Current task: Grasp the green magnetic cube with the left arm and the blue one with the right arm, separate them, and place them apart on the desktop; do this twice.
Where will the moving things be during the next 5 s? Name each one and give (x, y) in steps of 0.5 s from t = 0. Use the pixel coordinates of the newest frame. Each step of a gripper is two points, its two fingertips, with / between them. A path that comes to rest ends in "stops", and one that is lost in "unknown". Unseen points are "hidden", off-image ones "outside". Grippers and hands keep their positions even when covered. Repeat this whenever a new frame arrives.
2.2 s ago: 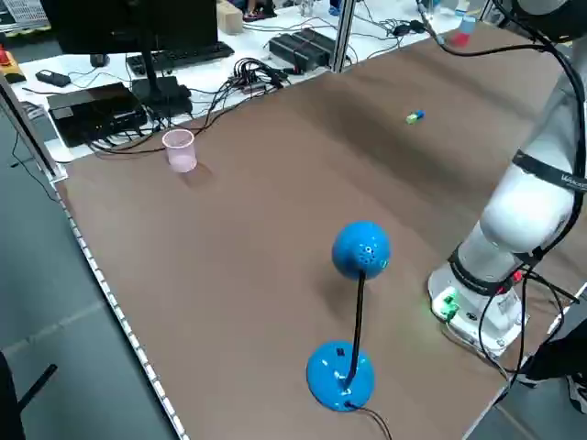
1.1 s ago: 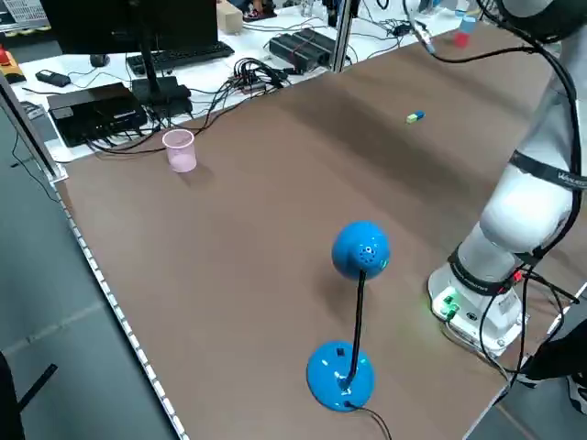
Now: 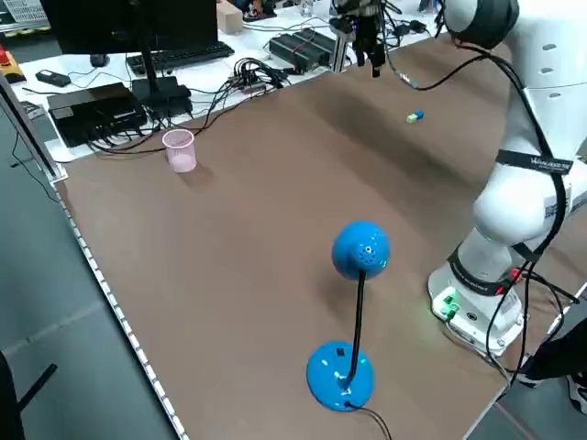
left gripper: (360, 65)/(376, 76) (375, 77)/(392, 88) (388, 89)/(404, 100) (396, 99)/(411, 110) (400, 106)/(414, 117) (401, 110)/(414, 121) (402, 113)/(414, 124) (406, 117)/(413, 123) stops
right gripper: (437, 36)/(453, 40) (423, 72)/(440, 80) (415, 98)/(431, 108) (413, 107)/(426, 118) (413, 111)/(426, 122) (415, 113)/(427, 123) (417, 114)/(427, 122) (418, 114)/(424, 119) stops

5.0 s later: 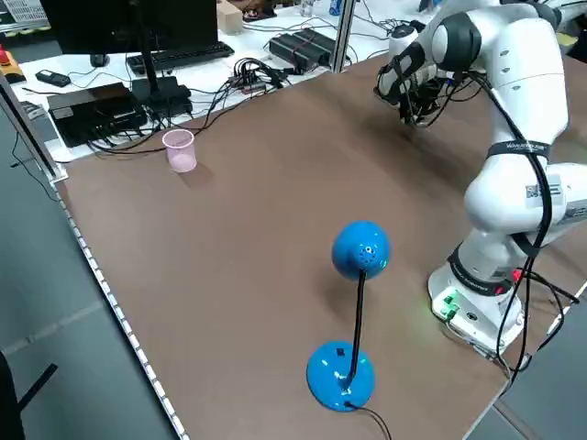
left gripper: (405, 119)/(410, 124) (373, 112)/(379, 115) (361, 102)/(370, 107) (349, 91)/(360, 99) (351, 90)/(365, 99) (377, 102)/(390, 112) (402, 114)/(415, 126) (405, 116)/(418, 127) (408, 118)/(421, 129) (411, 120)/(422, 130) (412, 123)/(419, 129)

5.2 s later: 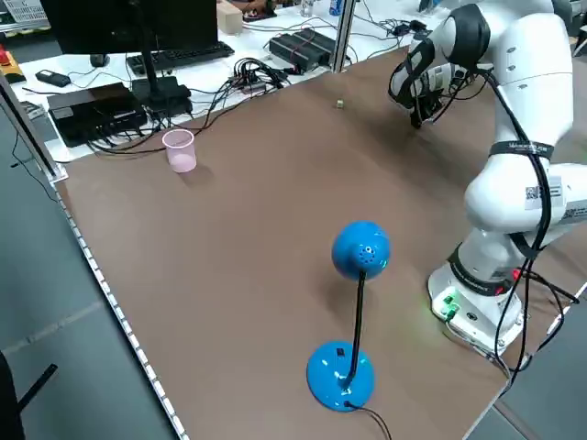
left gripper: (413, 124)/(418, 128) (413, 124)/(418, 129) (413, 125)/(418, 129) (414, 126)/(418, 130) (414, 129)/(419, 132) (414, 131)/(419, 135) (435, 146)/(441, 149) (470, 169)/(477, 171) (483, 170)/(495, 171) (456, 159)/(469, 162) (430, 140)/(444, 145)
right gripper: (419, 115)/(426, 120) (419, 115)/(426, 120) (419, 115)/(426, 120) (419, 115)/(426, 120) (417, 113)/(427, 119) (415, 111)/(429, 119) (417, 104)/(433, 112) (421, 93)/(439, 103) (431, 83)/(448, 93) (425, 76)/(442, 85) (422, 76)/(438, 85)

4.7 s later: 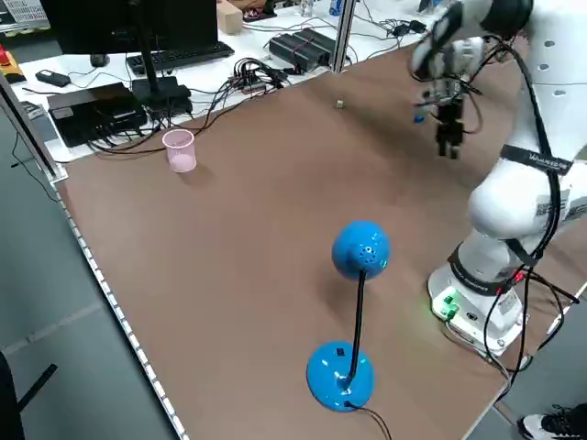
left gripper: (442, 155)/(455, 158) (422, 129)/(437, 137) (407, 110)/(423, 121) (409, 115)/(424, 126) (411, 117)/(423, 126) (413, 119)/(421, 125) (414, 120)/(420, 124) (413, 119)/(419, 123) (412, 117)/(417, 121) stops
right gripper: (421, 73)/(438, 82) (422, 77)/(438, 87) (423, 83)/(439, 93) (424, 95)/(439, 104) (424, 95)/(440, 104) (425, 96)/(440, 105) (425, 97)/(441, 106) (425, 99)/(441, 107) (424, 102)/(440, 110) (423, 104)/(438, 112) (421, 105)/(434, 112)

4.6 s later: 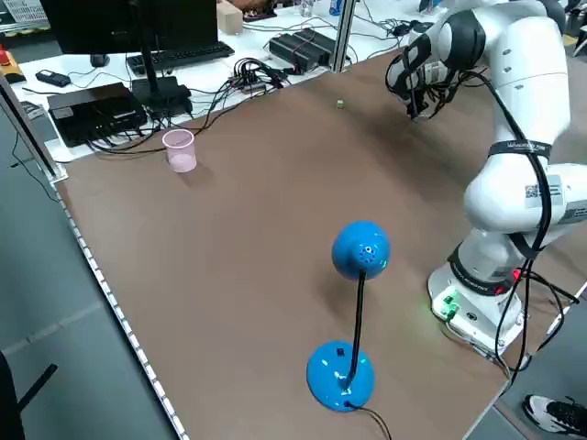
left gripper: (410, 115)/(415, 118) (410, 113)/(416, 117) (411, 112)/(416, 116) (411, 111)/(416, 115) (411, 111)/(416, 115) (411, 112)/(416, 115) (411, 111)/(416, 115) (416, 111)/(422, 114) (422, 110)/(427, 114) (437, 112)/(442, 115) (442, 106)/(450, 111)
right gripper: (423, 104)/(437, 113) (421, 105)/(433, 112) (419, 106)/(428, 112) (417, 107)/(424, 112) (417, 107)/(424, 112) (417, 107)/(424, 112) (417, 107)/(424, 112) (425, 106)/(431, 110) (432, 104)/(438, 109) (464, 118)/(470, 122) (499, 132)/(506, 136)

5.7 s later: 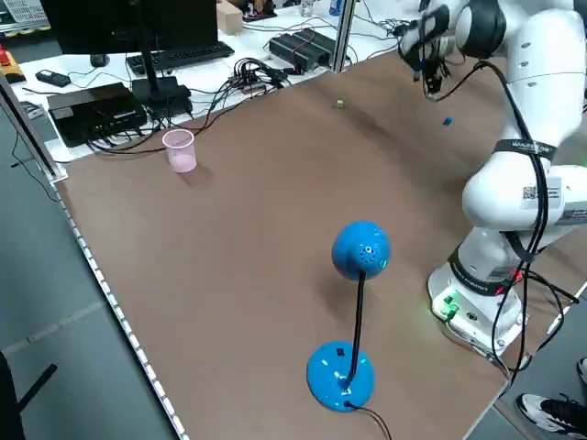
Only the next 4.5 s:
left gripper: (416, 80)/(432, 93) (390, 49)/(401, 63) (366, 35)/(377, 48) (346, 22)/(357, 34) (340, 15)/(351, 26) (335, 8)/(345, 18) stops
right gripper: (518, 128)/(532, 136) (521, 142)/(535, 149) (511, 145)/(525, 151) (498, 144)/(512, 148) (474, 130)/(488, 130) (450, 116)/(465, 111) (444, 115)/(456, 110) (442, 116)/(451, 113) (435, 103)/(441, 101) (423, 77)/(429, 75)

